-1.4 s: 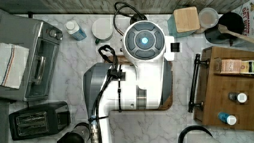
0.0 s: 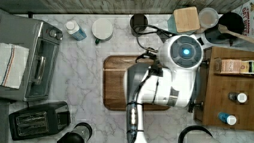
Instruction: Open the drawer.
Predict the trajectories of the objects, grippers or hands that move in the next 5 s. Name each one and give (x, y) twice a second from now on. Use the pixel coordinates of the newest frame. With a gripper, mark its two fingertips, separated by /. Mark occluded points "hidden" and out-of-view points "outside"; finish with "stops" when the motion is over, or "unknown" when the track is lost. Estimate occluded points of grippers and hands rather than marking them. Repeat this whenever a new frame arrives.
wooden drawer with black handle: (229, 87) (229, 87) (229, 87) (229, 87) (229, 87) (229, 87) (229, 87) (228, 87) (219, 86) (206, 84) (194, 83)
gripper: (173, 62)/(154, 55) (204, 68)/(185, 59) (208, 74)/(189, 68) (207, 80)/(188, 76) (204, 78)/(186, 73) (200, 80)/(183, 75) (197, 83)/(182, 77) (196, 83)/(180, 78) (189, 82)/(173, 79) (173, 80)/(158, 76) (158, 77)/(143, 74)

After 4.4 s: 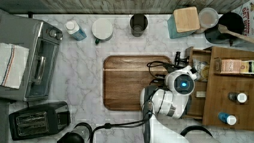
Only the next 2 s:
wooden drawer with black handle: (210, 85) (195, 83) (191, 82) stops
gripper: (177, 81)/(161, 77) (160, 78)/(145, 74) (156, 78)/(141, 71) stops

